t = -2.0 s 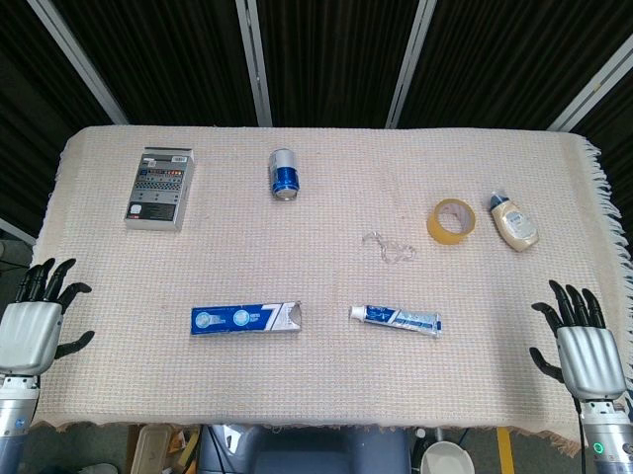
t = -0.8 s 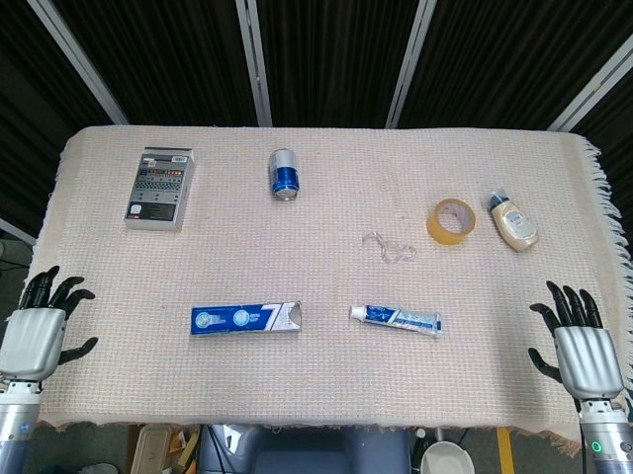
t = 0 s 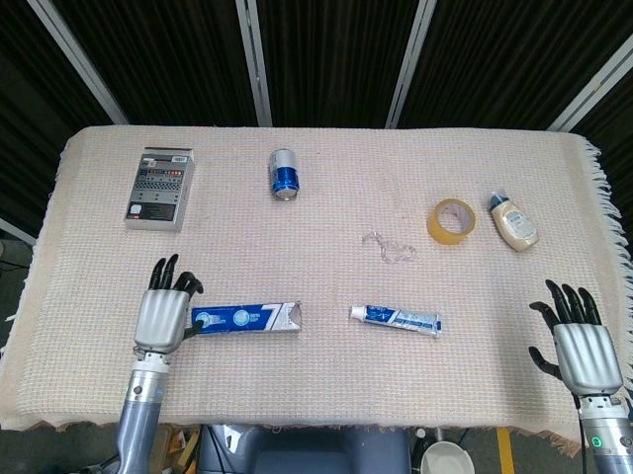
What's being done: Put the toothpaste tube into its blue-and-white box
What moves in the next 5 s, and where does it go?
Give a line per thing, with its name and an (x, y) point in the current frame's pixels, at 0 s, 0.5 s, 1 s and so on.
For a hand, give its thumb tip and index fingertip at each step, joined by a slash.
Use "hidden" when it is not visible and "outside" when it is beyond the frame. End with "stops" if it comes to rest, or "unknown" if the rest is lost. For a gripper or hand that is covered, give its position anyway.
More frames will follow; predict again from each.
blue-and-white toothpaste box: (246, 318) (246, 318) (246, 318) (247, 318) (249, 313) (251, 304) (233, 288) (213, 283) (207, 285) (202, 290) (200, 293)
left robot hand: (201, 323)/(202, 291) (226, 338)/(223, 297) (228, 339)/(228, 296) (232, 334)/(236, 297) (239, 329)/(242, 300) (237, 325)/(239, 294) (218, 313)/(218, 281) (197, 307)/(196, 274) (191, 309)/(190, 275) (186, 313)/(185, 278) (185, 315)/(183, 281)
right robot hand: (530, 348)/(530, 305) (536, 351)/(537, 308) (538, 350)/(539, 308) (543, 351)/(544, 309) (545, 350)/(546, 307) (546, 348)/(547, 305) (534, 342)/(533, 300) (485, 344)/(479, 303) (441, 342)/(434, 302) (419, 336)/(412, 297) (418, 334)/(412, 297)

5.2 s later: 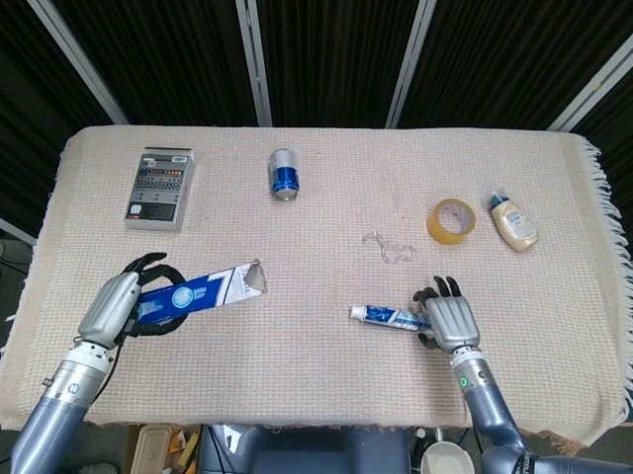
blue-and-white toothpaste box: (200, 293) (198, 291) (195, 292) (198, 304) (208, 324) (218, 368) (198, 354) (188, 323) (208, 313) (226, 323) (230, 325)
toothpaste tube with white cap: (396, 319) (396, 319) (398, 318) (400, 313) (398, 302) (373, 297) (360, 305) (361, 322) (353, 331) (343, 322) (339, 325)
left robot hand: (185, 315)/(183, 281) (184, 313)/(181, 280) (180, 314)/(177, 282) (186, 325)/(183, 292) (197, 345)/(196, 312) (205, 385)/(213, 352) (186, 371)/(193, 338) (178, 341)/(182, 309) (197, 331)/(201, 299) (214, 340)/(221, 308) (217, 341)/(224, 308)
right robot hand: (420, 335)/(414, 298) (421, 335)/(418, 309) (422, 336)/(423, 314) (425, 331)/(426, 309) (421, 319)/(422, 297) (400, 316)/(397, 294) (392, 323)/(389, 299) (396, 340)/(395, 315) (391, 348)/(390, 323) (381, 338)/(382, 312) (376, 340)/(376, 315)

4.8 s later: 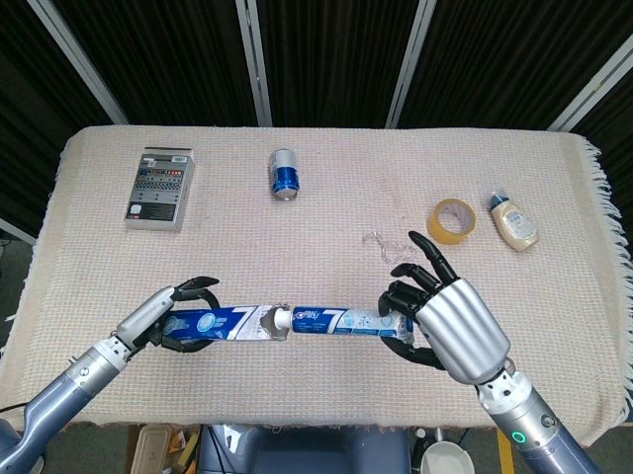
blue-and-white toothpaste box: (224, 324) (240, 326) (258, 328) (265, 328) (269, 334) (264, 340) (201, 333) (156, 335) (158, 340) (158, 347) (189, 327)
toothpaste tube with white cap: (344, 322) (332, 330) (317, 331) (305, 331) (298, 332) (290, 338) (224, 327) (173, 329) (174, 334) (164, 350) hidden
left robot hand: (211, 341)/(218, 308) (226, 342)/(233, 309) (244, 343)/(252, 310) (251, 343)/(258, 310) (254, 349)/(261, 316) (248, 355)/(256, 321) (196, 355)/(211, 310) (153, 361)/(178, 307) (155, 367)/(182, 312) (144, 371)/(187, 321) (178, 346)/(183, 305)
right robot hand: (382, 338)/(383, 313) (368, 344)/(367, 319) (351, 347)/(349, 323) (338, 348)/(336, 324) (353, 339)/(330, 289) (378, 319)/(355, 262) (413, 303)/(403, 245) (418, 308)/(408, 250) (421, 307)/(412, 251) (423, 308)/(414, 253) (426, 309)/(417, 255)

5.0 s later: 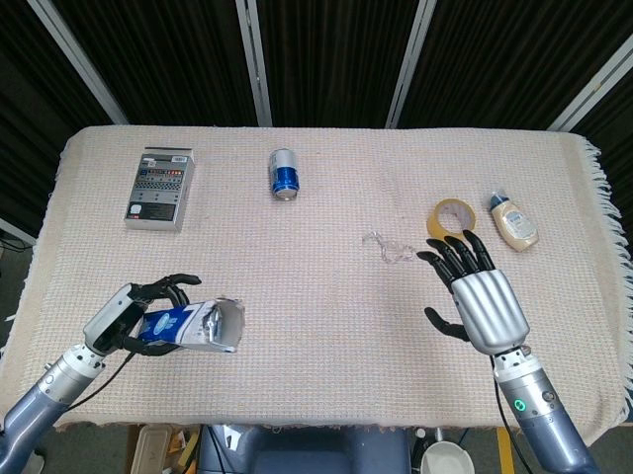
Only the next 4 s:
blue-and-white toothpaste box: (189, 327) (207, 327) (224, 321) (228, 301) (235, 288) (241, 295) stops
left robot hand: (178, 346)/(183, 305) (196, 339)/(200, 311) (213, 332)/(217, 305) (215, 312)/(219, 285) (224, 300)/(226, 274) (223, 309)/(234, 271) (207, 319)/(218, 276) (121, 323)/(123, 274) (68, 329)/(63, 279)
right robot hand: (426, 309)/(417, 255) (431, 311)/(423, 258) (438, 308)/(430, 256) (443, 307)/(437, 257) (448, 308)/(443, 260) (451, 308)/(445, 260) (445, 315)/(437, 269) (460, 309)/(456, 265) (504, 299)/(505, 255)

